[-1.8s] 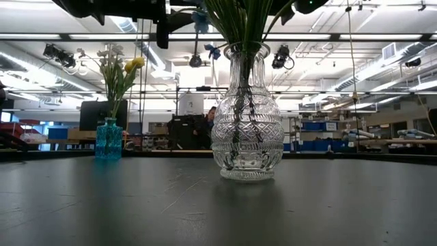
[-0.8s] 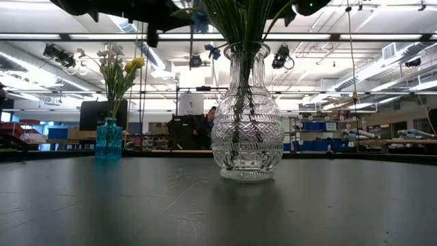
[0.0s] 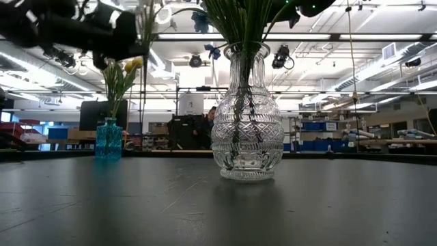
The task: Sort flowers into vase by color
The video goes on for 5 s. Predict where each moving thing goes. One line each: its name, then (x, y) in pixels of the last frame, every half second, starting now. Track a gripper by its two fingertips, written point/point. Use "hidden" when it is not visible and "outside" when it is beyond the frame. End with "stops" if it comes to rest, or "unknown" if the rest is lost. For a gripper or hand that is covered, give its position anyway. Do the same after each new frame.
white flower bouquet with grassy leaves: (146, 33) (122, 47) (113, 59) (114, 60) (119, 64) (124, 72) (127, 78) stops
blue glass vase: (109, 139) (109, 139) (109, 139) (114, 139) (117, 139) stops
robot's left gripper: (147, 50)/(147, 50) (120, 58)/(121, 58) (113, 65)/(114, 65) (116, 64)/(116, 64) (122, 68)/(123, 68) (126, 79)/(127, 79) (125, 83)/(134, 79) (127, 77)/(138, 72) (116, 93)/(127, 87) (121, 89)/(127, 84) (127, 79)/(128, 78)
robot's right gripper: (209, 13)/(211, 22) (211, 15)/(212, 24) (211, 16)/(213, 24) (212, 18)/(214, 26) (215, 21)/(217, 29) (215, 21)/(217, 29) (215, 19)/(217, 28) (215, 16)/(215, 25) (217, 21)/(218, 30) (221, 28)/(221, 37) (230, 34)/(230, 35)

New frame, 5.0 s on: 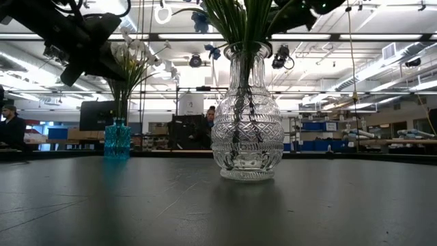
robot's left gripper: (127, 79)/(128, 78) (139, 46)/(139, 46) (157, 24)/(157, 24) (164, 6)/(164, 6) (165, 2)/(165, 2) (165, 2)/(165, 1) outside outside (161, 5)/(161, 4) outside (158, 2)/(158, 2)
robot's right gripper: (230, 34)/(230, 35) (252, 27)/(252, 28) (273, 8)/(273, 8) outside outside (275, 3)/(275, 4) outside outside outside outside outside

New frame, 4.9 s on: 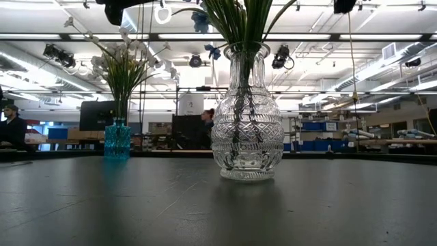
robot's left gripper: outside (158, 10)/(158, 10) (157, 13)/(156, 13) (158, 15)/(158, 15) (161, 25)/(161, 25) (169, 33)/(169, 33) (157, 20)/(157, 20) (167, 22)/(167, 22) (148, 17)/(148, 17) (158, 27)/(158, 27) (149, 19)/(149, 19)
robot's right gripper: outside outside outside outside outside outside outside (364, 5)/(364, 5) (362, 6)/(361, 6) (363, 3)/(363, 3) (364, 2)/(363, 2)

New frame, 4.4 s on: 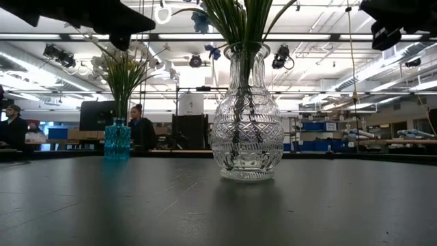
robot's left gripper: (155, 25)/(155, 25) (154, 20)/(154, 20) (142, 38)/(142, 38) (144, 51)/(144, 51) (146, 53)/(145, 53) (146, 54)/(146, 54) (147, 57)/(147, 57) (140, 56)/(140, 56) (121, 56)/(121, 56) (111, 56)/(111, 56) (110, 64)/(110, 64)
robot's right gripper: (362, 4)/(362, 5) (363, 2)/(363, 3) (364, 2)/(363, 2) (358, 18)/(357, 19) outside (360, 18)/(360, 18) (351, 33)/(351, 34) (347, 40)/(347, 40) (346, 41)/(345, 42) stops

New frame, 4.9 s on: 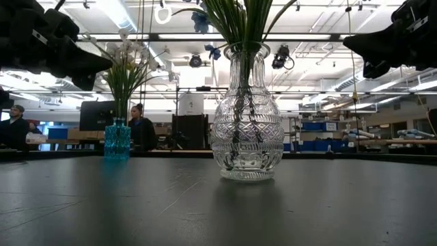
robot's left gripper: (110, 63)/(110, 63) (107, 65)/(107, 65) (106, 73)/(105, 72) stops
robot's right gripper: (344, 42)/(344, 42) (345, 43)/(345, 43) (346, 43)/(344, 45) (345, 51)/(344, 52) stops

